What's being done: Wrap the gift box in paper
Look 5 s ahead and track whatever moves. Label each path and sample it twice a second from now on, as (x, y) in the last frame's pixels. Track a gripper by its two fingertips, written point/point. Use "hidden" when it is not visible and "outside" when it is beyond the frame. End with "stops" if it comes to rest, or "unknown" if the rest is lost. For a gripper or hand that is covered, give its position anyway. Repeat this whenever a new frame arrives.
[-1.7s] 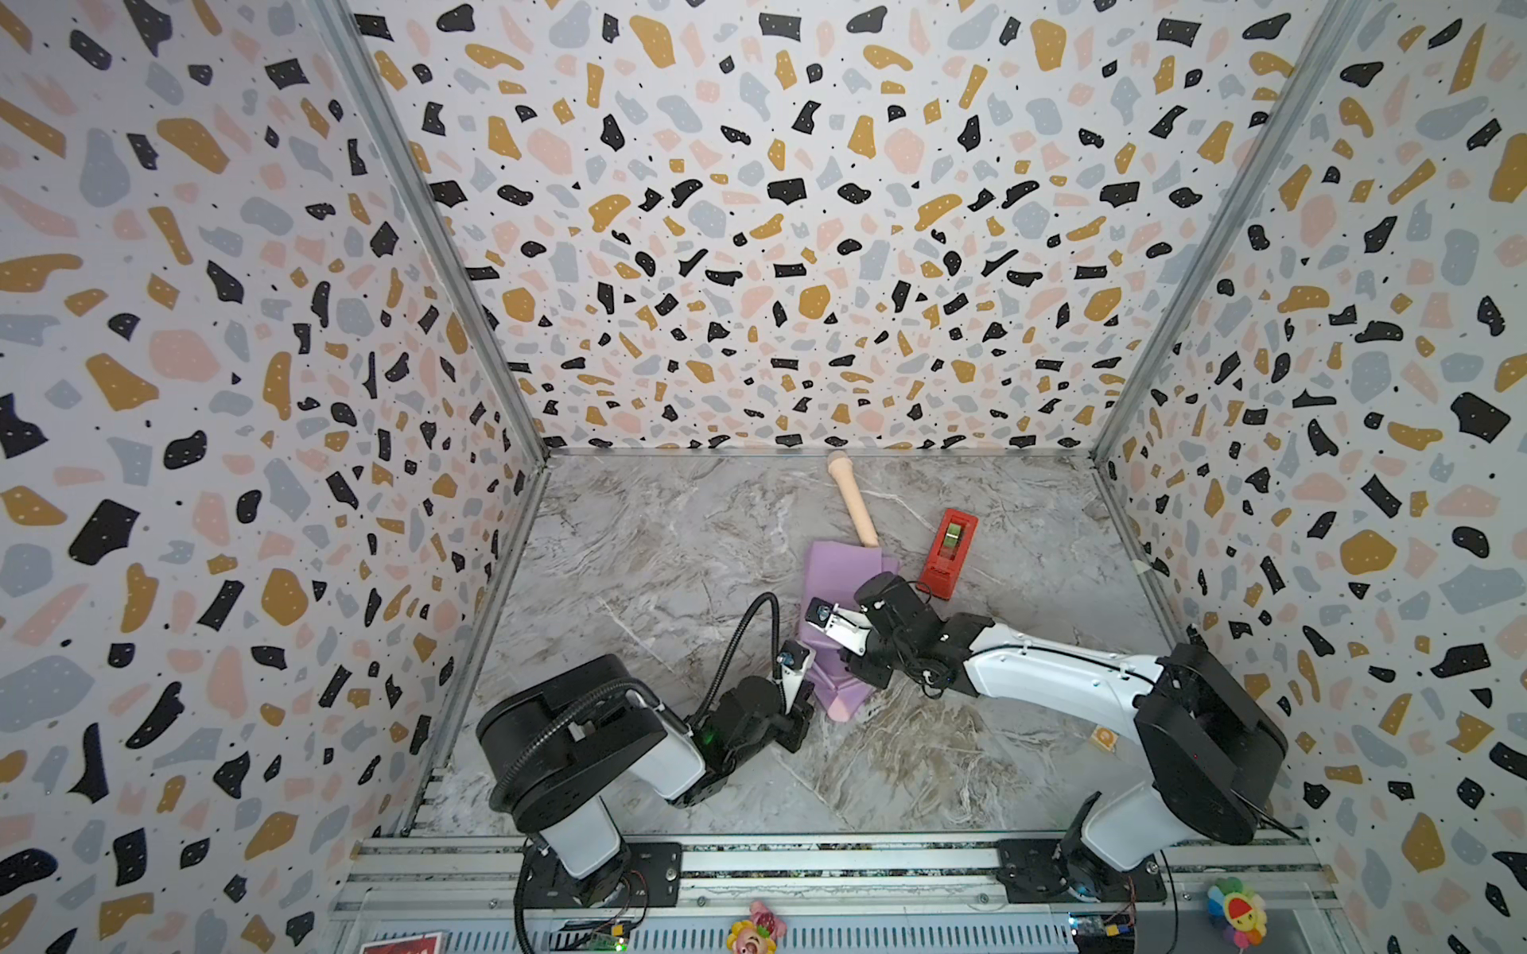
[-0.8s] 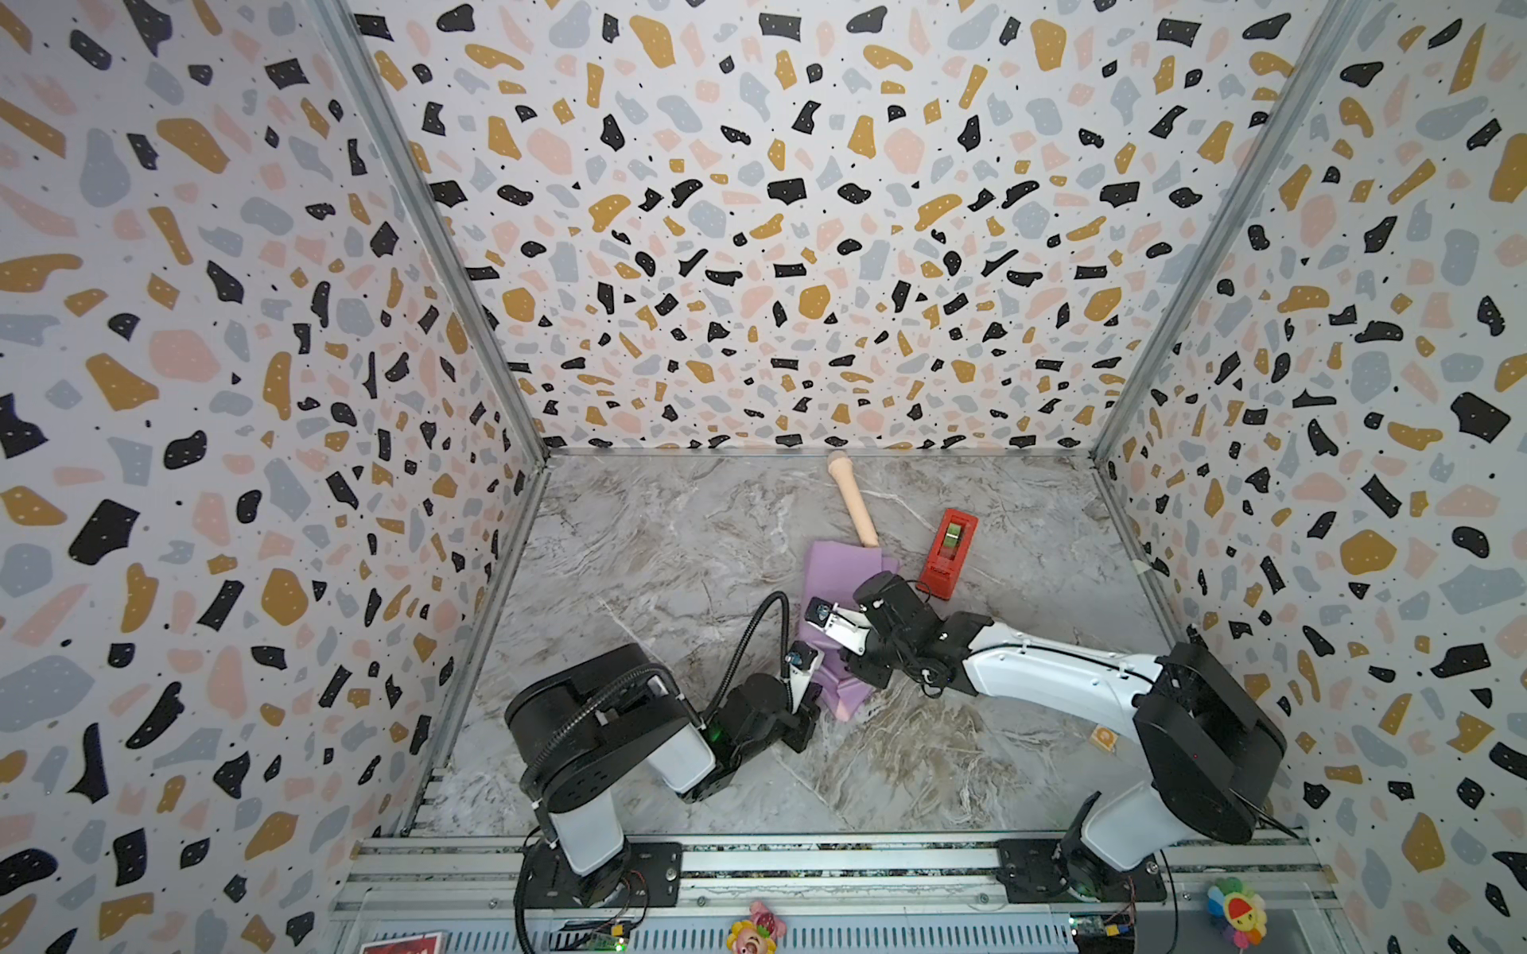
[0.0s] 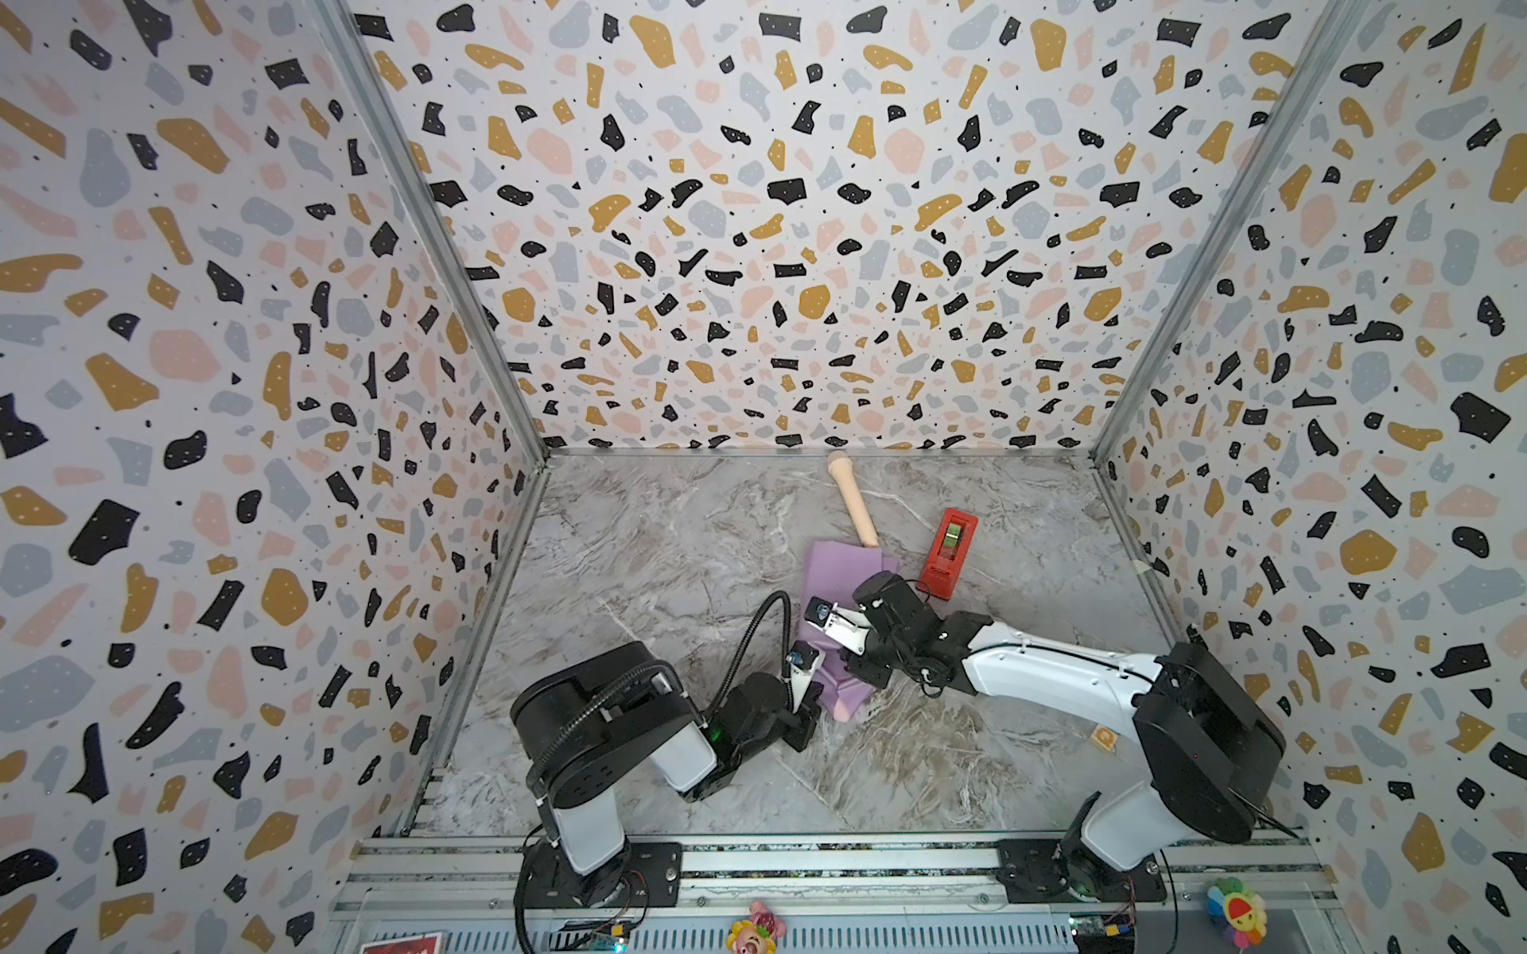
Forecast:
robot's left gripper: (823, 688)/(823, 688) (831, 697)/(831, 697) (834, 705)/(834, 705) (829, 703)/(829, 703) (826, 703)/(826, 703) (819, 688)/(819, 688) (817, 670)/(817, 670) (799, 668)/(815, 677) (775, 581)/(814, 581) (814, 605)/(845, 604) (789, 618)/(825, 616)
robot's right gripper: (841, 651)/(849, 634) (841, 651)/(848, 634) (841, 651)/(848, 634) (840, 648)/(848, 632) (840, 647)/(848, 631) (840, 647)/(848, 631) (840, 647)/(848, 631) (834, 649)/(850, 622) (886, 611)/(921, 593) (872, 610)/(899, 613) (904, 607)/(936, 608)

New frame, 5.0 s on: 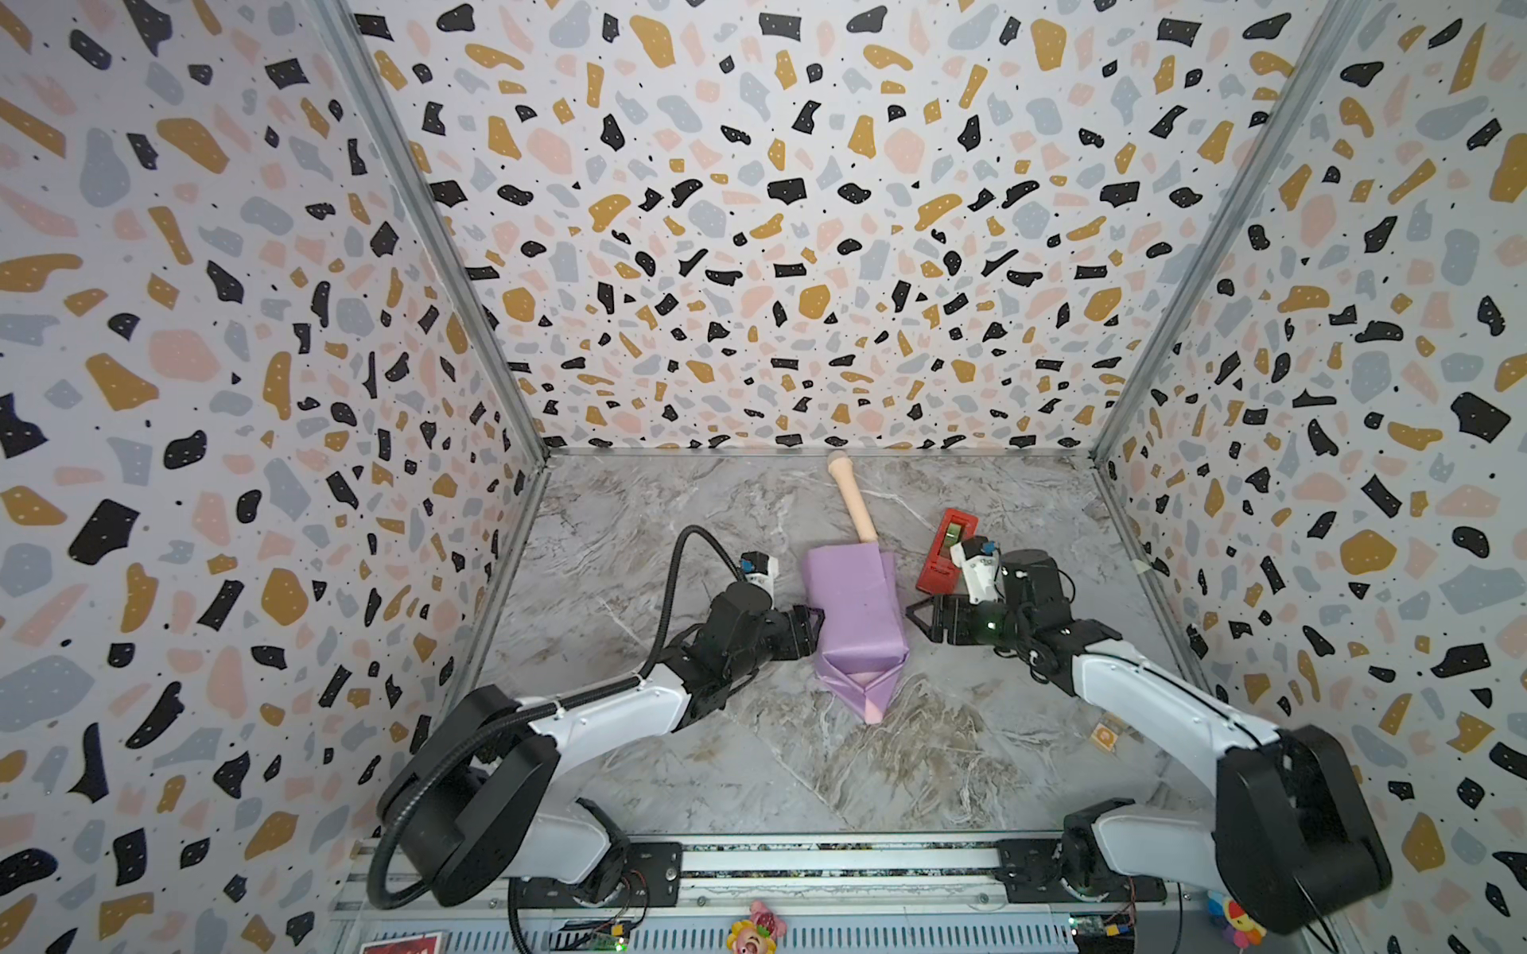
robot's left gripper: (787, 616)/(823, 615) (776, 649)/(811, 652) (778, 653)/(812, 657) (801, 678)/(828, 689) (838, 698)/(855, 722) (844, 696)/(853, 726) (850, 695)/(856, 720) (862, 699)/(864, 712) (862, 706)/(862, 706) (859, 705)/(859, 705) (859, 688)/(859, 688)
robot's right gripper: (907, 613)/(938, 614) (878, 717)/(892, 721) (873, 712)/(881, 715) (876, 708)/(880, 710) (880, 705)/(880, 705) (880, 707)/(880, 707) (880, 709)/(880, 709) (880, 709)/(880, 709) (885, 703)/(890, 705) (891, 635)/(921, 642) (883, 636)/(912, 639)

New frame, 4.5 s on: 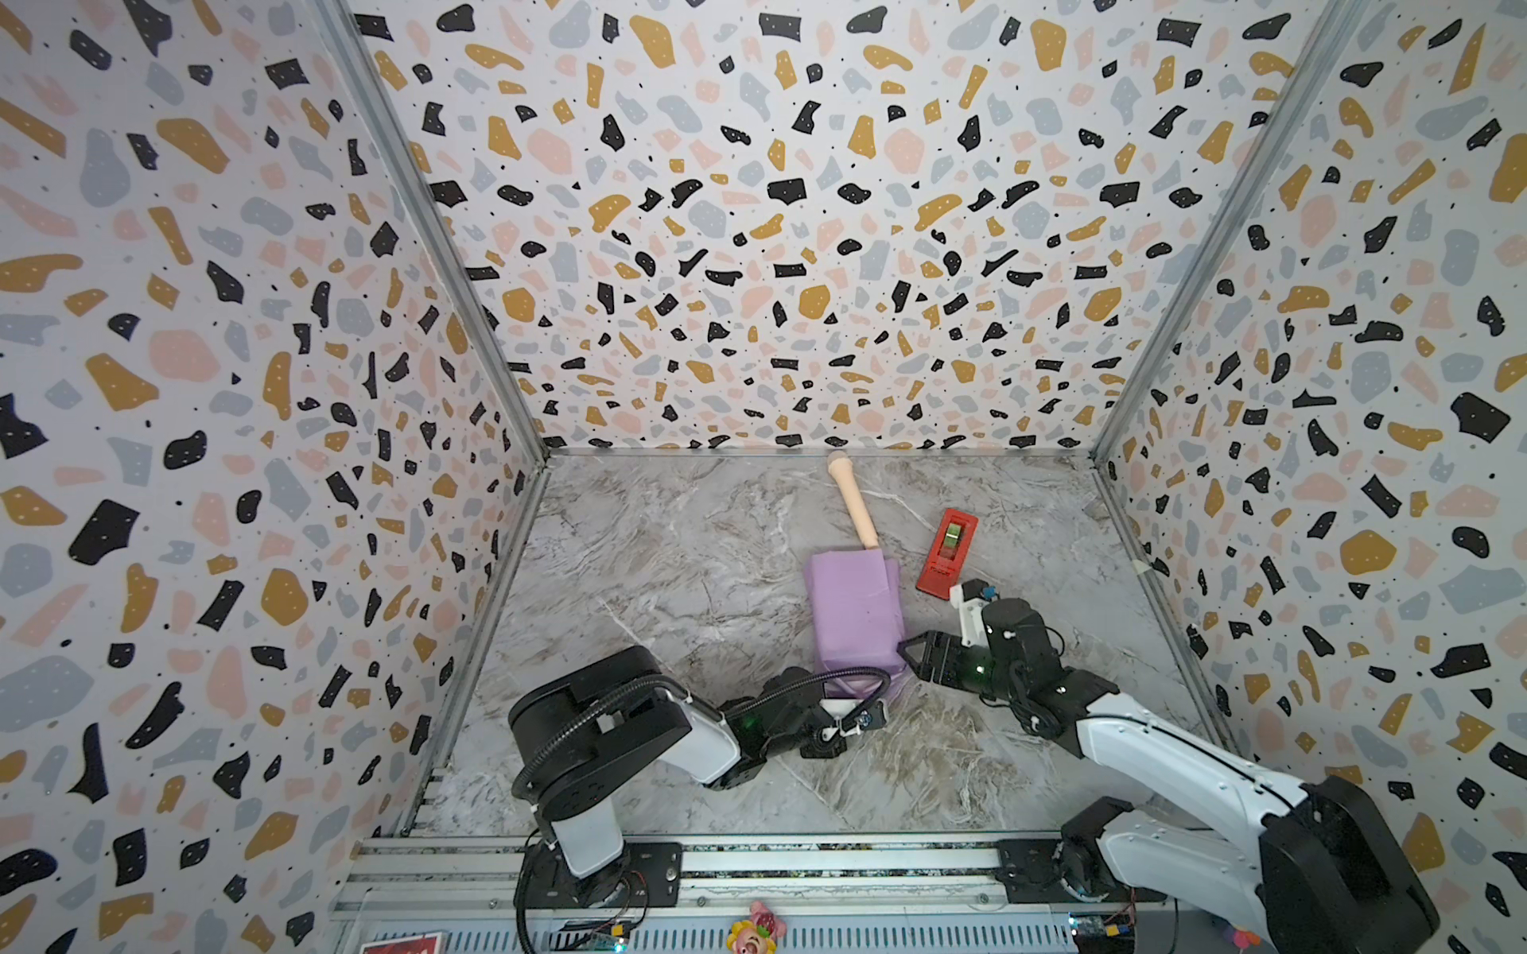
robot's left gripper: (859, 705)/(859, 705) (860, 692)/(860, 692) (859, 678)/(859, 678) (862, 673)/(862, 673) (860, 673)/(860, 673) (857, 675)/(857, 675) (856, 676)/(856, 676) (857, 678)/(857, 678) (857, 680)/(857, 680) (856, 675)/(862, 684) (838, 649)/(858, 683)
robot's right gripper: (897, 644)/(925, 652) (883, 636)/(912, 639) (883, 636)/(910, 637) (882, 637)/(909, 636) (881, 638)/(908, 635) (878, 645)/(909, 638) (880, 667)/(921, 647) (878, 702)/(913, 677) (872, 681)/(901, 661) stops

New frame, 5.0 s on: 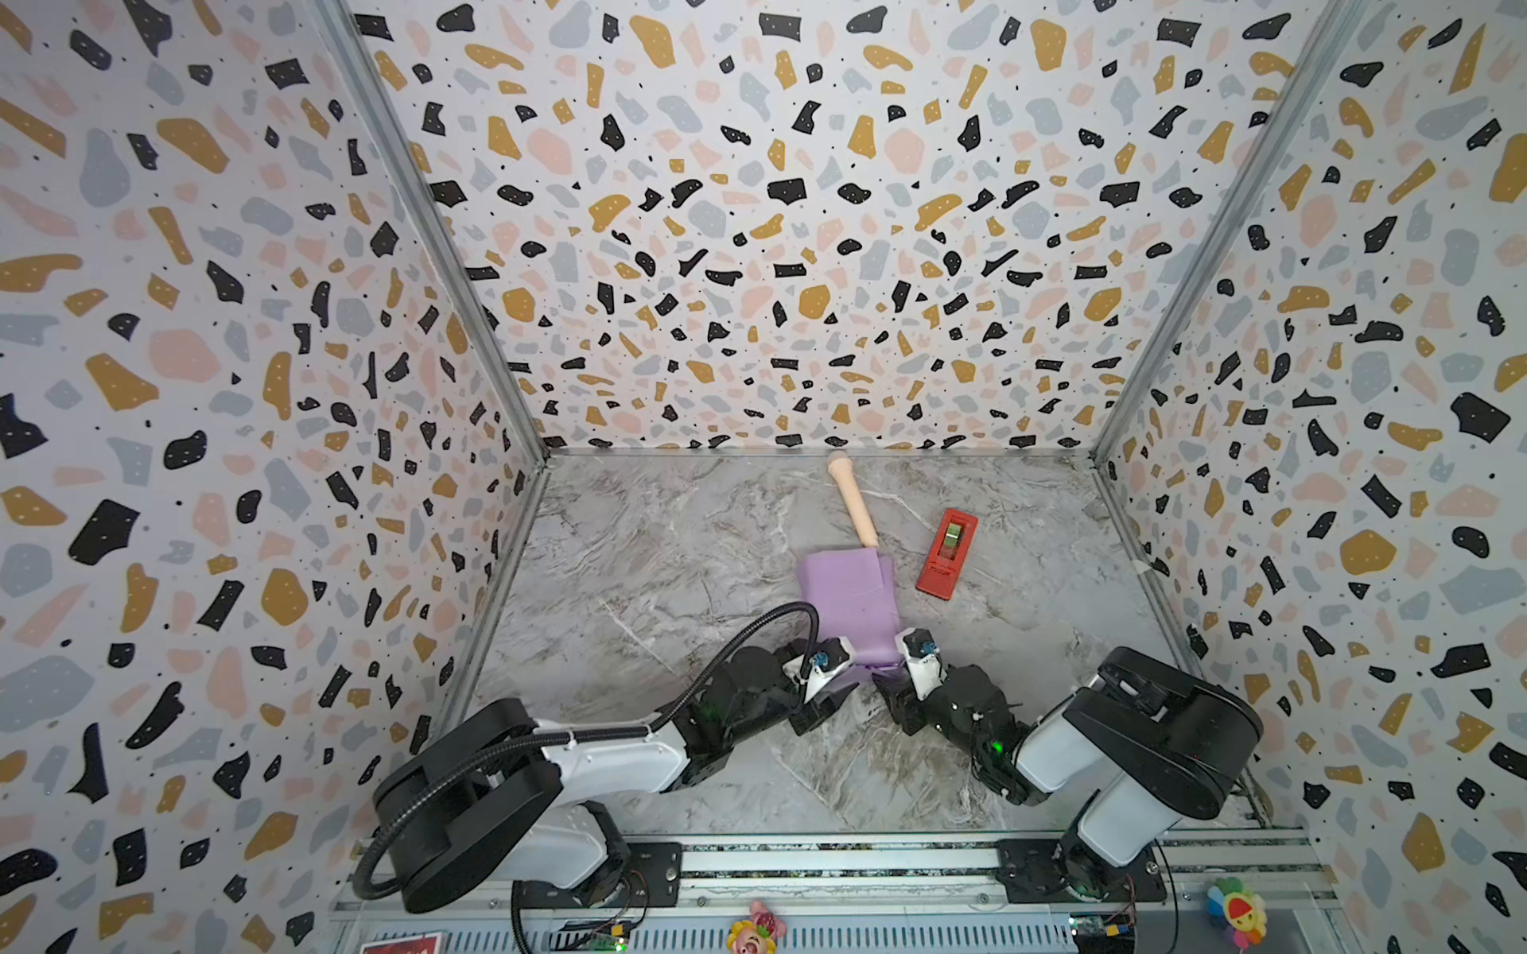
robot's left gripper: (834, 647)/(856, 685) (834, 627)/(854, 683) (833, 627)/(842, 681) (832, 623)/(840, 666) (832, 621)/(839, 656) stops
robot's right gripper: (874, 673)/(898, 658) (875, 671)/(897, 658) (875, 671)/(896, 658) (874, 669)/(897, 655) (864, 662)/(899, 644) (865, 650)/(902, 636) (865, 653)/(906, 640) (851, 652)/(894, 640) (850, 646)/(893, 637) (902, 635)/(947, 630) (970, 555)/(1003, 570)

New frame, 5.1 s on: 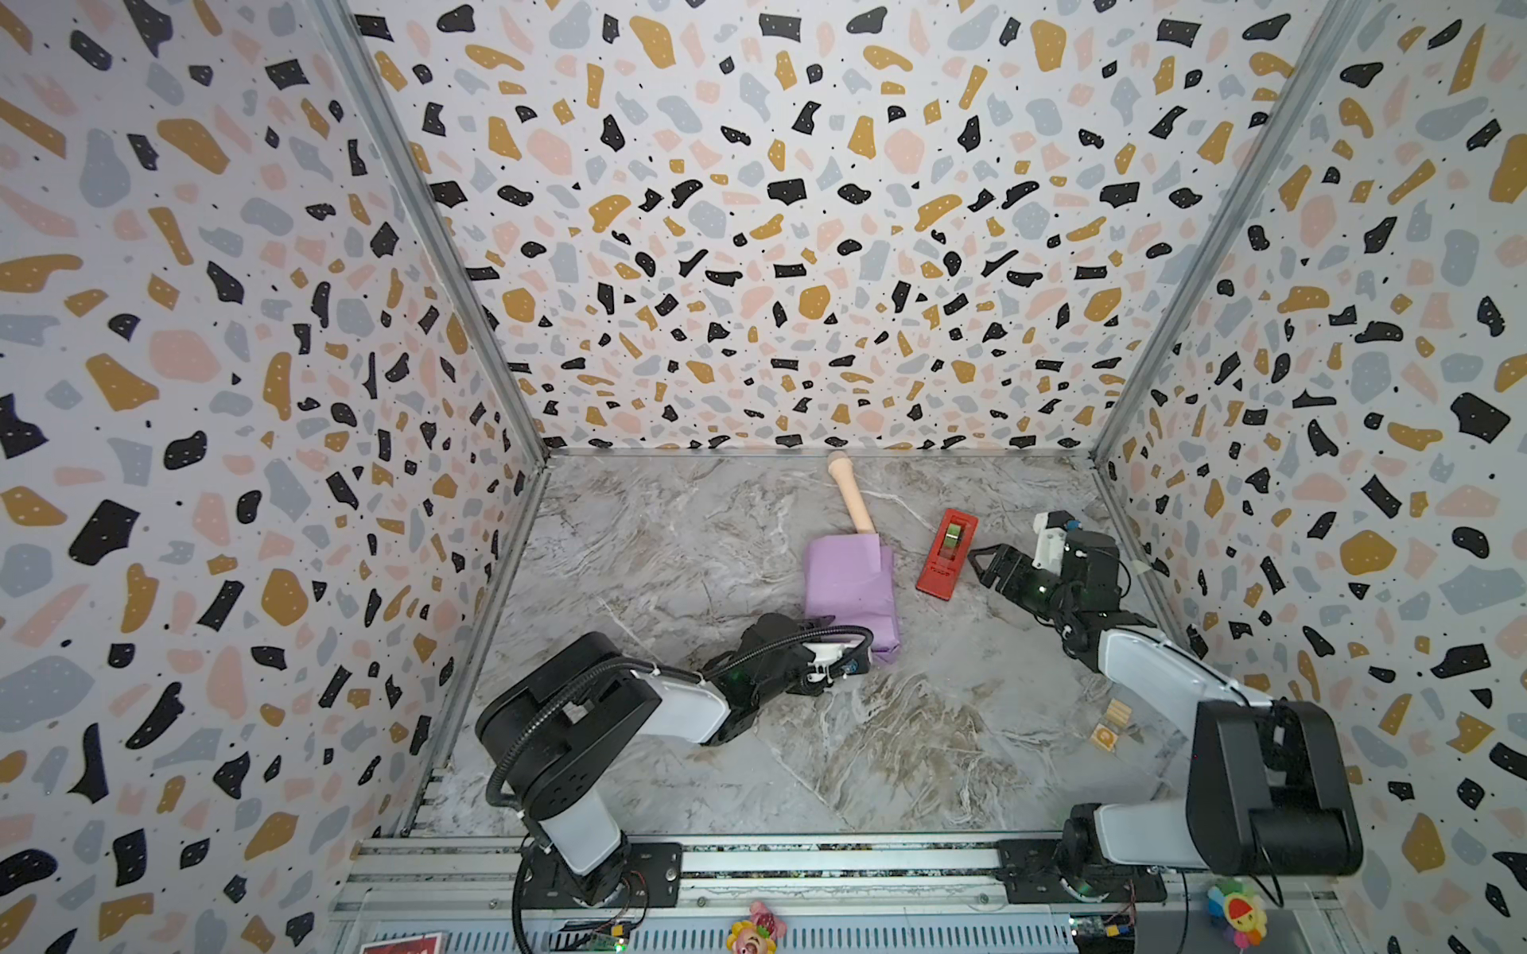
robot's right gripper: (970, 552)/(998, 569) (945, 541)/(959, 555) (938, 548)/(946, 557) (939, 549)/(941, 553) (941, 550)/(941, 550) (937, 540)/(937, 540) (926, 577)/(926, 577) (928, 593)/(928, 594) (933, 607)/(933, 607) (933, 620)/(933, 620) (876, 686)/(876, 686)

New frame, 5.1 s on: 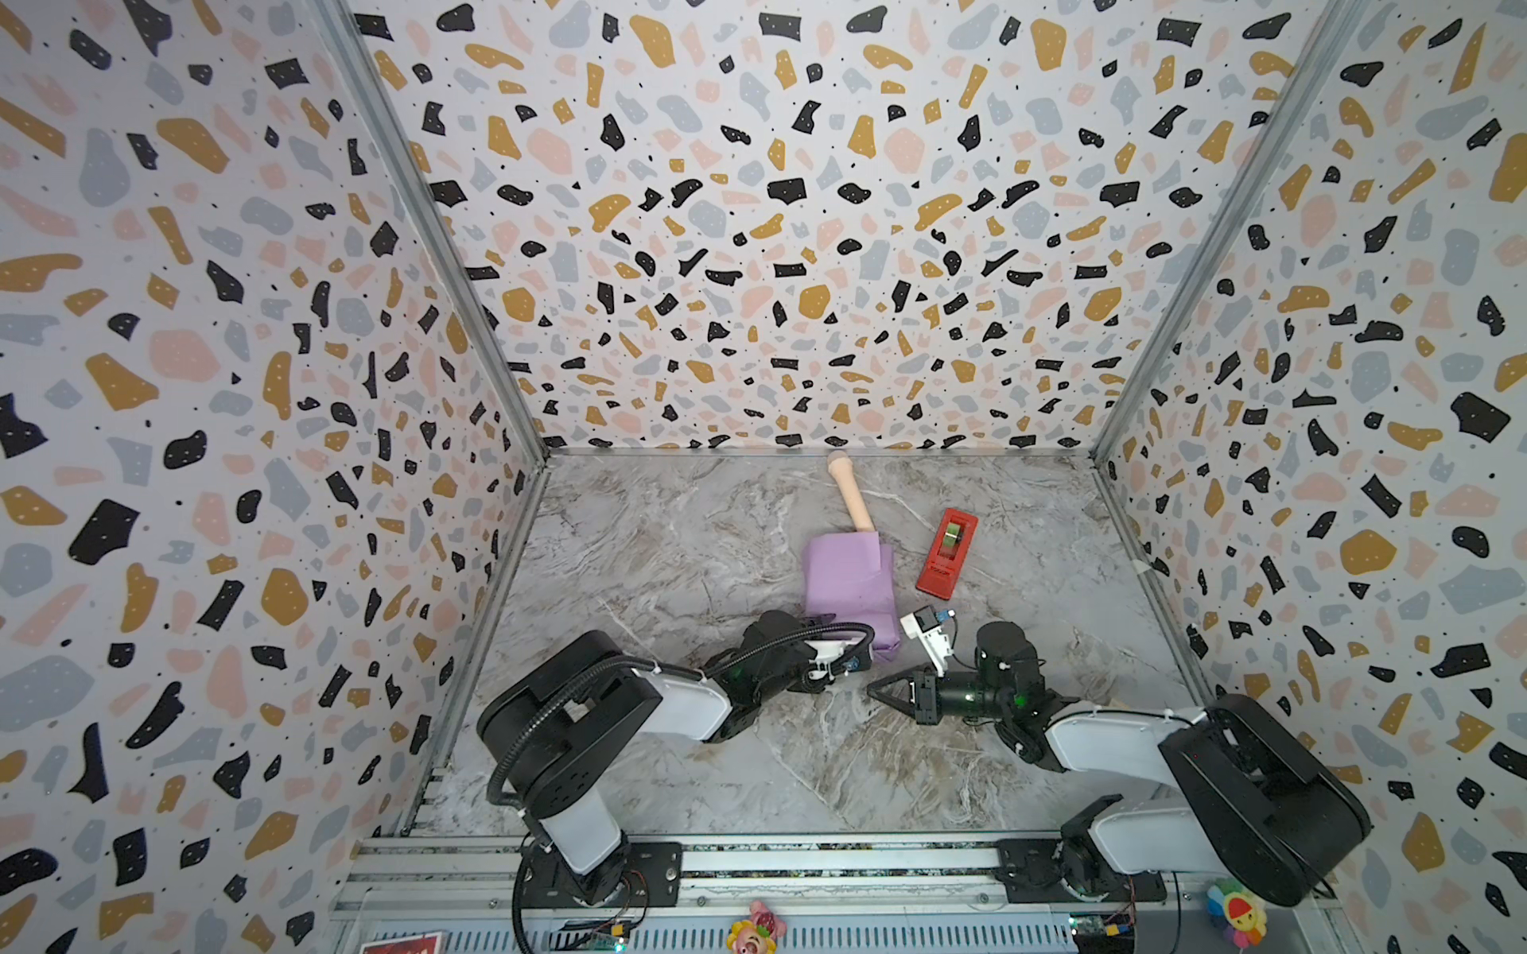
robot's right gripper: (869, 689)/(869, 689) (855, 666)/(855, 666) (852, 658)/(852, 658) (855, 655)/(855, 655) (857, 655)/(857, 655) (857, 653)/(857, 653) stops

